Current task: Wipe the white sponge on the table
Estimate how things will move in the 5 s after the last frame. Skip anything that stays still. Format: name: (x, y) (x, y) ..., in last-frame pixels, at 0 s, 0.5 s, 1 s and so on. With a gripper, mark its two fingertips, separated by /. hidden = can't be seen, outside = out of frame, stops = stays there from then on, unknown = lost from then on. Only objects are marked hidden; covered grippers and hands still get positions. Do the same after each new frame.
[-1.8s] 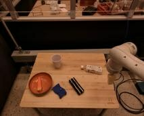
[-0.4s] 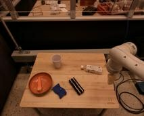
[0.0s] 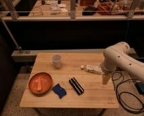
robot's right gripper: (105, 85)/(101, 69) (99, 84)/(95, 68) (93, 83)/(89, 68) (89, 83)/(84, 68) (85, 84)/(80, 69) (82, 85)/(76, 70) (79, 86)/(73, 72) (77, 88)/(70, 74) (75, 89)/(66, 76) (74, 90)/(64, 77) (71, 91)/(61, 79)

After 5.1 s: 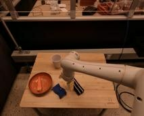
robot's right gripper: (71, 91)/(61, 80) (70, 92)/(59, 82) (69, 93)/(57, 84) (69, 94)/(56, 85) (68, 95)/(56, 87) (67, 95)/(56, 88) (68, 95)/(56, 89) (64, 94)/(59, 92) (63, 93)/(61, 92) (64, 94)/(62, 93) (67, 94)/(65, 93)

